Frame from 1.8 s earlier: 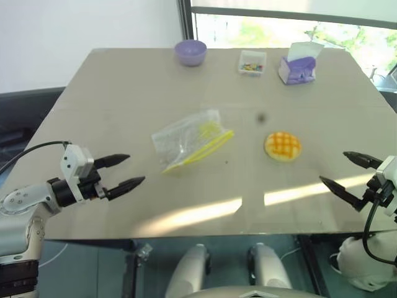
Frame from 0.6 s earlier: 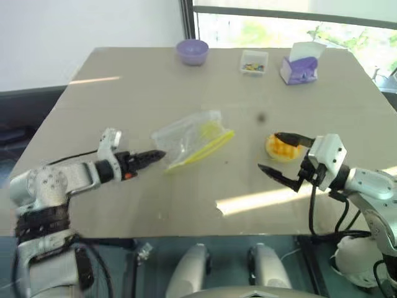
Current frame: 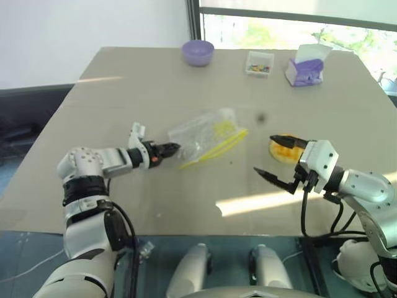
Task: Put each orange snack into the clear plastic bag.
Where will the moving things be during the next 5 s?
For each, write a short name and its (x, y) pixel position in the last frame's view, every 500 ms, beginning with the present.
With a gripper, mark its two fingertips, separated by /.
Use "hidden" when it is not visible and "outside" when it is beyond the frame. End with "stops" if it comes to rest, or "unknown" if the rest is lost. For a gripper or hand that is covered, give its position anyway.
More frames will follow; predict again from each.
clear plastic zip bag with yellow seal: (207, 137) (217, 127) (222, 123) (226, 124) (232, 124) (237, 124) (233, 121) (221, 125) (211, 128) (208, 134) (213, 136)
left gripper: (181, 146)/(179, 148) (190, 128)/(189, 130) (196, 123)/(194, 126) (200, 127)/(198, 129) (205, 131)/(204, 133) (211, 136)/(210, 138) (207, 128)/(206, 130) (191, 131)/(190, 133) (184, 135)/(183, 137) (181, 140)/(176, 151) (187, 137)/(180, 154)
right gripper: (270, 137)/(254, 168) (262, 129)/(246, 156) (249, 127)/(237, 153) (248, 125)/(236, 151) (257, 126)/(242, 154) (266, 128)/(248, 156) (269, 127)/(250, 155) (268, 127)/(249, 155) (256, 132)/(239, 162) (251, 134)/(235, 164) (252, 134)/(236, 163)

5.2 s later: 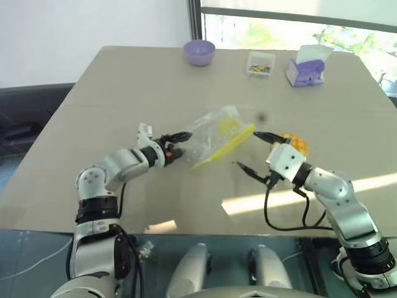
clear plastic zip bag with yellow seal: (216, 136) (223, 131) (221, 112) (218, 111) (214, 115) (236, 115) (230, 116) (230, 116) (229, 119) (228, 123) (224, 128)
round orange snack: (289, 148) (289, 148) (286, 148) (285, 147) (282, 145) (278, 145) (278, 145) (278, 145) (278, 145) hidden (278, 145)
left gripper: (192, 134)/(184, 151) (203, 138)/(201, 141) (206, 105)/(205, 108) (203, 104)/(202, 107) (186, 116)/(185, 119) (194, 111)/(206, 127) (205, 119)/(216, 133) (208, 120)/(218, 131) (209, 123)/(211, 126) (201, 130)/(202, 132) (203, 137)/(204, 139)
right gripper: (253, 133)/(237, 162) (259, 132)/(241, 160) (255, 126)/(243, 151) (242, 120)/(236, 134) (243, 107)/(243, 111) (250, 99)/(250, 102) (246, 101)/(245, 104) (244, 101)/(244, 105) (246, 110)/(245, 114) (249, 132)/(246, 136) (226, 127)/(225, 130)

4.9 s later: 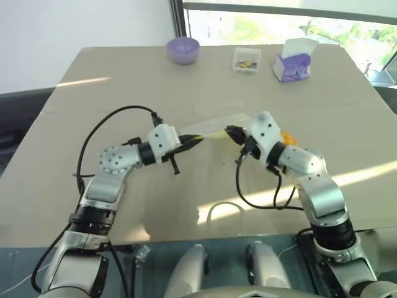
clear plastic zip bag with yellow seal: (224, 128) (224, 130) (223, 133) (223, 135) (222, 136) (221, 137) (218, 131) (216, 126) (217, 121) stops
round orange snack: (278, 145) (278, 145) (278, 145) (278, 145) (278, 145) (278, 145) (278, 144) (278, 143) (267, 137) (258, 136) (250, 134)
left gripper: (202, 136)/(203, 138) (205, 139)/(206, 142) (207, 142)/(208, 145) (207, 145)/(208, 148) (205, 144)/(206, 146) (202, 142)/(203, 144) (199, 137)/(200, 140) (196, 133)/(198, 136) (198, 129)/(200, 132) (200, 130)/(202, 132) (202, 130)/(204, 133)
right gripper: (226, 127)/(225, 130) (226, 129)/(226, 133) (226, 131)/(227, 136) (228, 131)/(231, 143) (234, 131)/(230, 150) (241, 130)/(233, 156) (256, 134)/(249, 152) (272, 137)/(265, 148) (271, 134)/(263, 141) (264, 133)/(256, 139) (256, 132)/(249, 138)

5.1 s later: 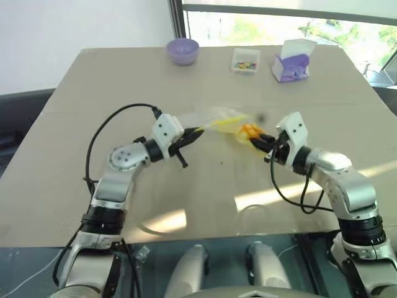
clear plastic zip bag with yellow seal: (216, 122) (213, 124) (213, 132) (215, 134) (213, 129) (217, 128) (224, 121) (227, 128) (232, 132) (238, 131) (241, 131)
round orange snack: (251, 135) (238, 131) (234, 132) (234, 130) (229, 122) (235, 125) (240, 123) (244, 129) (242, 135) (238, 133) (237, 132)
left gripper: (203, 128)/(205, 130) (215, 137)/(217, 140) (212, 151)/(214, 155) (211, 152)/(213, 156) (211, 154)/(214, 158) (214, 146)/(217, 150) (220, 129)/(223, 132) (223, 138)/(226, 141) (218, 132)/(220, 135) (213, 126)/(215, 129) (211, 124)/(213, 126)
right gripper: (257, 133)/(250, 139) (247, 130)/(240, 137) (241, 128)/(234, 135) (238, 127)/(231, 132) (234, 120)/(229, 125) (240, 122)/(235, 129) (245, 120)/(239, 127) (251, 125)/(244, 135) (252, 125)/(240, 137) (268, 127)/(252, 151) (276, 127)/(262, 150)

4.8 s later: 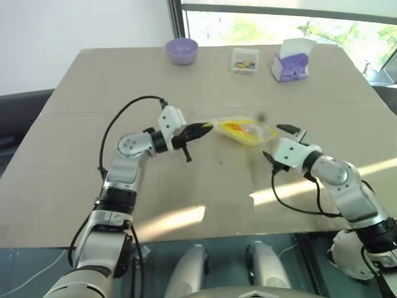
clear plastic zip bag with yellow seal: (241, 130) (241, 131) (241, 132) (241, 133) (241, 133) (245, 132) (248, 133) (241, 143) stops
round orange snack: (238, 132) (236, 132) (235, 132) (235, 132) (236, 132) (240, 132) (243, 134) (236, 145) (239, 146) stops
left gripper: (212, 124)/(213, 127) (210, 122)/(212, 125) (208, 121)/(210, 123) (208, 120)/(210, 123) (209, 120)/(210, 123) (212, 121)/(214, 124) (216, 126)/(218, 130) (216, 143)/(218, 147) (219, 144)/(221, 147) (220, 142)/(222, 144) (221, 139)/(223, 142)
right gripper: (277, 125)/(262, 151) (274, 128)/(262, 149) (272, 131)/(262, 147) (277, 127)/(263, 147) (272, 132)/(264, 146) (274, 132)/(273, 140) (286, 133)/(285, 141) (267, 124)/(257, 141) (226, 129)/(221, 147) (225, 133)/(222, 144) (223, 137)/(222, 142)

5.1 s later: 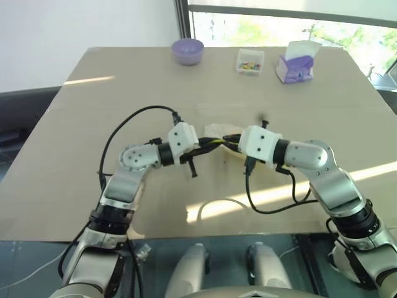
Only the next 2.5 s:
clear plastic zip bag with yellow seal: (243, 142) (244, 142) (244, 142) (245, 142) (250, 123) (254, 104)
round orange snack: (239, 144) (240, 144) (241, 144) (241, 144) (247, 129) (250, 112)
left gripper: (221, 139)/(223, 142) (221, 138)/(223, 141) (222, 137)/(223, 140) (221, 137)/(222, 140) (223, 105)/(225, 108) (226, 78)/(227, 81)
right gripper: (223, 137)/(222, 142) (243, 142)/(242, 147) (263, 147)/(262, 152) (278, 148)/(277, 152) (293, 107)/(291, 112) (298, 78)/(295, 83)

